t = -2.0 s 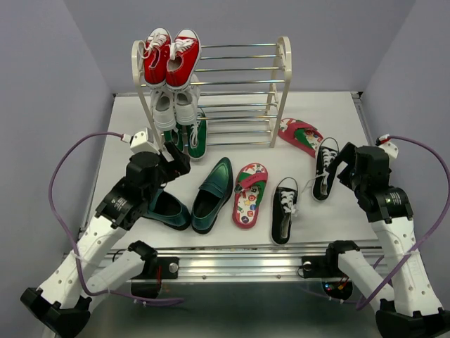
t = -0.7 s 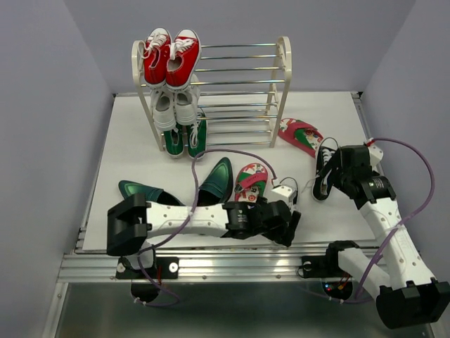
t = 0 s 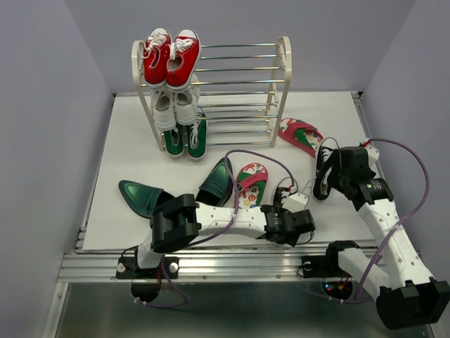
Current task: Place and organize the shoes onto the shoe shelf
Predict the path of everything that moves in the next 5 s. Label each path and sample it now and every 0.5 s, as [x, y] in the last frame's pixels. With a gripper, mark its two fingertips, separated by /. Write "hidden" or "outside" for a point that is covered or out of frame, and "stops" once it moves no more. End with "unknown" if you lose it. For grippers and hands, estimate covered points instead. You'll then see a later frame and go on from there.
black sneaker with white laces: [284, 211] [287, 209] [279, 179] [251, 169] [234, 159] [225, 148] [223, 137] [219, 126] [219, 122] [218, 116] [218, 116]
robot's left gripper: [275, 228]/[291, 237] [277, 225]/[277, 225] [273, 203]/[273, 203] [247, 192]/[247, 192] [230, 184]/[230, 184] [222, 171]/[222, 171] [225, 159]/[225, 159] [221, 150]/[221, 150] [219, 142]/[219, 142] [218, 138]/[218, 138] [218, 137]/[218, 137]
robot's right gripper: [323, 173]/[346, 187] [323, 172]/[346, 186] [323, 171]/[346, 185] [321, 171]/[344, 184] [321, 171]/[344, 183] [323, 167]/[347, 179] [323, 165]/[347, 177] stops

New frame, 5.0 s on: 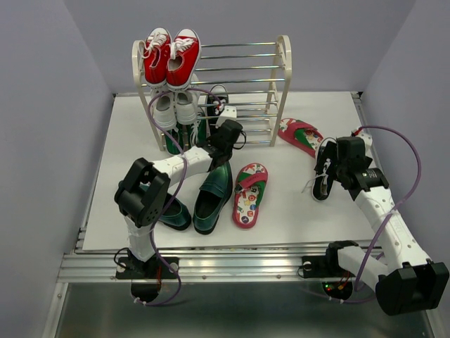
black sneaker with white laces: [218, 115] [219, 119] [217, 123] [218, 129] stops
robot's left gripper: [218, 137]/[218, 137] [218, 139]/[218, 139] [216, 143]/[218, 143] [211, 137]/[222, 138] [211, 139]/[225, 139] [219, 142]/[220, 142] [221, 141]/[221, 141] [214, 141]/[227, 139] [206, 137]/[229, 133] [194, 156]/[219, 154] [188, 162]/[214, 159]
robot's right gripper: [322, 165]/[346, 176] [322, 165]/[347, 175] [322, 165]/[347, 175] [323, 164]/[347, 175] [323, 163]/[348, 174] [323, 163]/[348, 174] [323, 163]/[348, 174] [323, 163]/[348, 174] [324, 163]/[347, 175] [318, 185]/[340, 198] [318, 191]/[330, 199]

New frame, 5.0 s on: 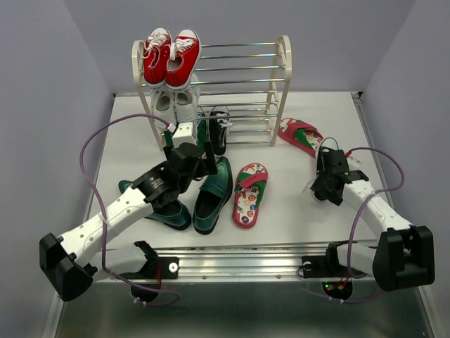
black sneaker with white laces: [325, 169] [327, 164] [317, 163] [303, 171] [277, 159] [261, 137] [248, 126] [245, 119] [245, 119] [242, 123] [241, 123]
robot's left gripper: [189, 161]/[214, 159] [185, 164]/[210, 161] [185, 166]/[210, 162] [188, 164]/[213, 161] [190, 167]/[215, 165] [187, 169]/[212, 167] stops
robot's right gripper: [317, 191]/[331, 200] [323, 193]/[324, 194] [321, 188]/[322, 188] [308, 199]/[309, 199] [284, 190]/[285, 190] [268, 158]/[269, 158] [256, 150]/[257, 150] [249, 144]/[250, 144] [248, 143]/[249, 143] [245, 138]/[248, 139] [244, 137]/[246, 137]

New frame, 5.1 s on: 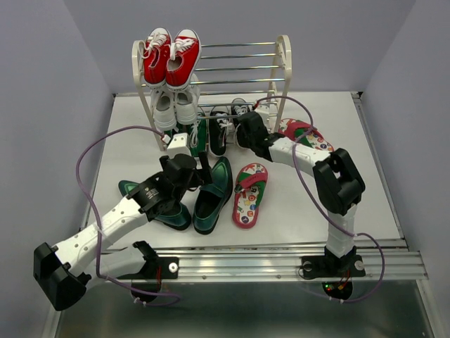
robot's left gripper: [186, 171]/[210, 169] [185, 173]/[209, 170] [185, 173]/[209, 170] [184, 173]/[208, 170] [183, 173]/[208, 170] [183, 174]/[207, 170] [181, 177]/[205, 174] [189, 188]/[212, 185] [191, 196]/[214, 193] [228, 199]/[250, 202] [242, 211]/[265, 216]
robot's right gripper: [243, 137]/[247, 138] [234, 137]/[248, 139] [222, 140]/[237, 141] [219, 145]/[221, 145] [222, 141]/[224, 141] [215, 143]/[225, 141] [210, 143]/[233, 139] [242, 186]/[264, 181] [255, 206]/[278, 204] [276, 182]/[301, 187] [287, 183]/[314, 189]

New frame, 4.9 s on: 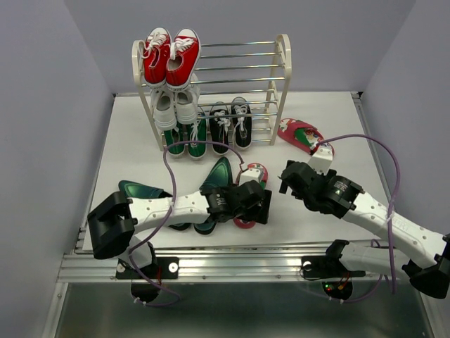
robot's left gripper: [244, 209]/[267, 215] [232, 215]/[255, 221] [234, 214]/[256, 220] [234, 213]/[255, 219] [232, 195]/[255, 200] [229, 201]/[251, 207] [235, 216]/[256, 223] [235, 220]/[255, 227] [237, 211]/[260, 220] [234, 195]/[254, 200] [233, 202]/[249, 207]
robot's right gripper: [286, 182]/[313, 188] [286, 184]/[313, 189] [281, 184]/[307, 187] [281, 183]/[307, 187] [290, 190]/[316, 196] [294, 193]/[319, 201] [291, 197]/[317, 203] stops

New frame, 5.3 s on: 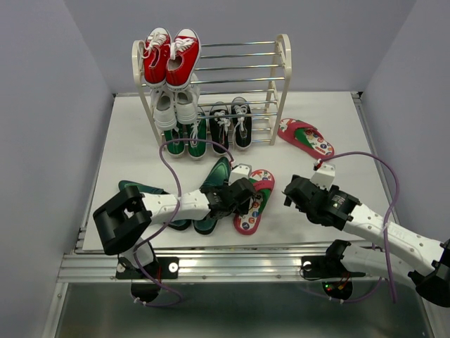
red and green patterned flip-flop: [254, 201] [254, 201] [249, 184] [245, 154] [237, 127] [230, 108] [229, 97] [230, 91] [224, 90] [219, 92] [220, 94]
robot's left gripper: [235, 201]/[247, 204] [242, 201]/[242, 201] [241, 186]/[241, 186] [237, 156]/[237, 156] [229, 126]/[229, 126] [222, 109]/[222, 109] [222, 100]/[222, 100] [219, 86]/[219, 86] [211, 89]/[211, 89] [207, 92]/[209, 91] [206, 93]/[222, 88]
robot's right gripper: [291, 196]/[316, 203] [291, 195]/[316, 202] [290, 189]/[316, 196] [290, 184]/[316, 190] [290, 177]/[317, 182] [287, 170]/[313, 175] [287, 168]/[314, 174] [287, 167]/[314, 172] [287, 166]/[314, 172] stops

